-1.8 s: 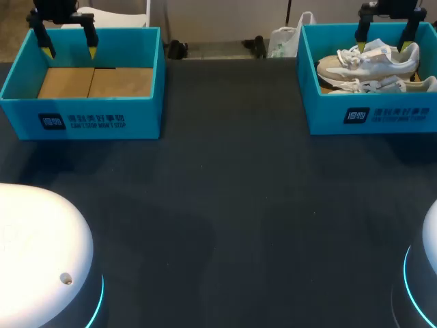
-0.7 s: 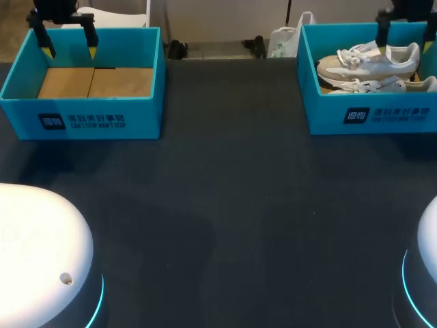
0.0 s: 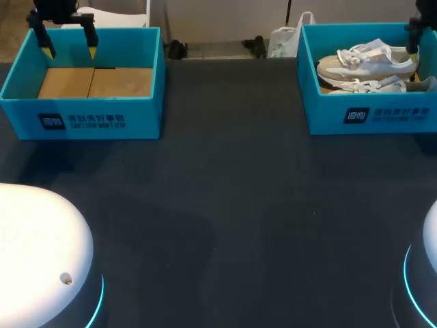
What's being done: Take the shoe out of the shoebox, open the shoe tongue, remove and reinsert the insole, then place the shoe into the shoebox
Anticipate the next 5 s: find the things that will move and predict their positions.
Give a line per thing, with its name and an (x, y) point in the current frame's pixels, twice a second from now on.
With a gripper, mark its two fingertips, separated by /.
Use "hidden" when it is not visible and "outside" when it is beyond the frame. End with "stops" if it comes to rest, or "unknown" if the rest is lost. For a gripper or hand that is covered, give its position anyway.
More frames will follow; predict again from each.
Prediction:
white sneaker: (383, 96) (383, 96) (383, 96) (383, 96) (383, 96) (383, 96) (383, 94) (383, 92) (384, 89) (387, 80) (395, 64)
robot's right gripper: (415, 63)/outside (423, 78)/outside (423, 83)/outside (425, 88)/outside (423, 92)/outside (421, 97)/outside (417, 103)/outside (426, 109)/(434, 109) (428, 104)/(434, 105) (436, 89)/outside outside

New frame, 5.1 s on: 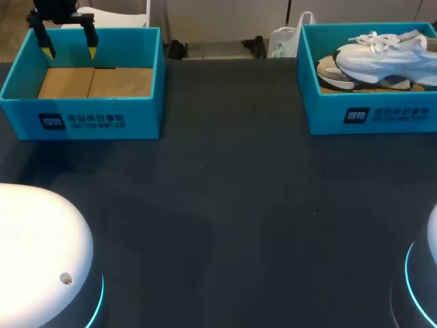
white sneaker: (397, 60) (388, 40) (357, 54) (342, 76) (321, 102) (296, 131) (274, 157) (254, 178) (230, 200) (216, 216) (214, 223)
robot's right gripper: outside outside (419, 60)/(426, 61) (400, 93)/(407, 93) (395, 98)/(403, 98) (346, 150)/(353, 151) (347, 155)/(354, 157) (309, 188)/(316, 189) (287, 204)/(293, 204) (277, 211)/(284, 211) (275, 217)/(282, 217)

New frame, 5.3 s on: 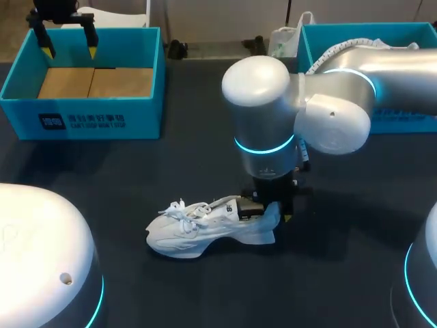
robot's right gripper: (277, 220)/(284, 220) (276, 220)/(282, 220) (276, 222)/(282, 222) (259, 217)/(292, 217) (258, 201)/(295, 197) (275, 199)/(305, 190) (291, 198)/(310, 185) (309, 202)/(320, 187) (315, 210)/(319, 189) (313, 212)/(315, 192) (320, 218)/(320, 194)

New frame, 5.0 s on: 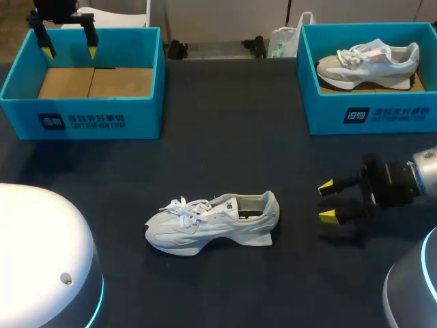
robot's right gripper: (320, 218)/(320, 194) (321, 227)/(323, 201) (321, 231)/(321, 203) (317, 235)/(318, 205) (306, 233)/(308, 203) (291, 235)/(294, 205) (280, 235)/(283, 206) (273, 237)/(276, 207) (268, 237)/(270, 208) (263, 236)/(264, 207) (256, 238)/(257, 209)

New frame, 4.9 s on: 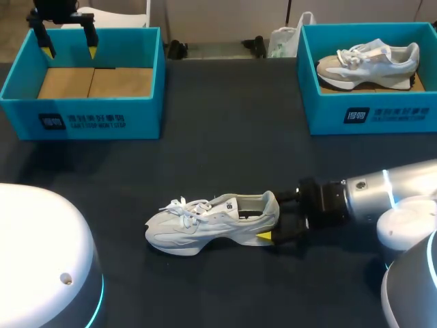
robot's left gripper: (56, 57)/(91, 56) (56, 57)/(91, 56) (56, 57)/(91, 56) (56, 57)/(91, 56) (61, 57)/(96, 55) (75, 67)/(112, 64) (78, 77)/(116, 73) (91, 82)/(130, 79) (117, 110)/(157, 114) (121, 112)/(162, 117) (145, 137)/(187, 142)
robot's right gripper: (258, 237)/(259, 208) (252, 238)/(253, 209) (251, 237)/(251, 210) stops

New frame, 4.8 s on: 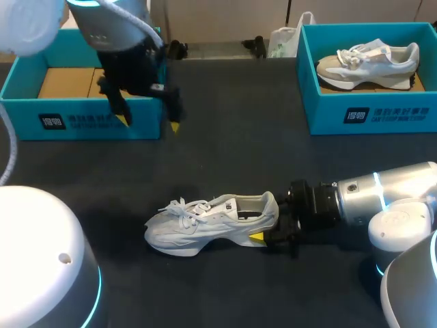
robot's left gripper: (132, 122)/(173, 127) (159, 147)/(200, 152) (171, 156)/(213, 160) (194, 161)/(235, 166) (202, 171)/(242, 177) (207, 187)/(247, 196) (205, 198)/(243, 204) (203, 202)/(241, 209) (199, 207)/(235, 214) (197, 207)/(231, 214) (206, 206)/(223, 209)

